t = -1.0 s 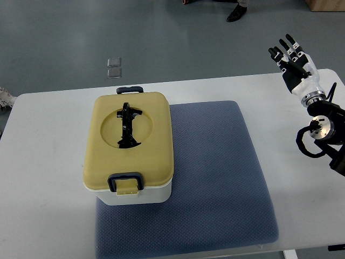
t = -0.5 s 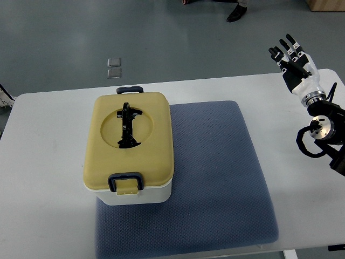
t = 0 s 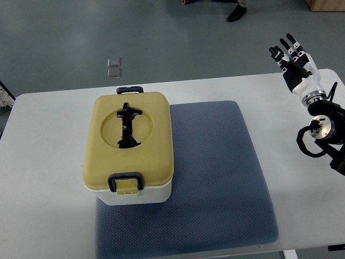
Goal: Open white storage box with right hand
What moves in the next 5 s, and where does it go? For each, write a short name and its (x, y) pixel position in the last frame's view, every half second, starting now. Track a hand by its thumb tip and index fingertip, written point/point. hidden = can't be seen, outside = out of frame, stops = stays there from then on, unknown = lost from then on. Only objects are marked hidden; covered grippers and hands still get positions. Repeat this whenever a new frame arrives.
yellow lid with black handle: (129, 140) (129, 140) (129, 140) (129, 140) (129, 140) (129, 140) (129, 140) (129, 140) (129, 140) (127, 136) (124, 109)
white and black robot hand: (309, 73)/(288, 35) (312, 72)/(290, 33) (297, 49)/(271, 8) (223, 50)/(208, 13) (188, 89)/(137, 57) (161, 117)/(105, 103) (144, 128)/(97, 121) (142, 130)/(105, 125) (135, 128)/(117, 131) (132, 122)/(116, 128) (131, 92)/(113, 96)

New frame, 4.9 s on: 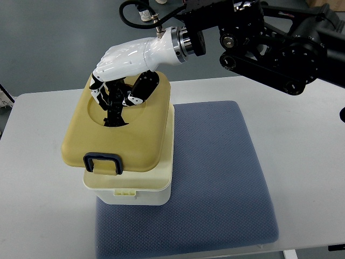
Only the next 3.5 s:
yellow lid with black handle: (118, 120) (172, 64) (237, 67) (236, 106) (225, 129) (225, 135) stops
white and black robot hand: (123, 104)/(106, 109) (183, 45)/(165, 46) (249, 51)/(234, 50) (246, 94)/(234, 93) (237, 119)/(224, 114) (233, 128)/(209, 101) (273, 92)/(246, 57) (314, 56)/(283, 13)

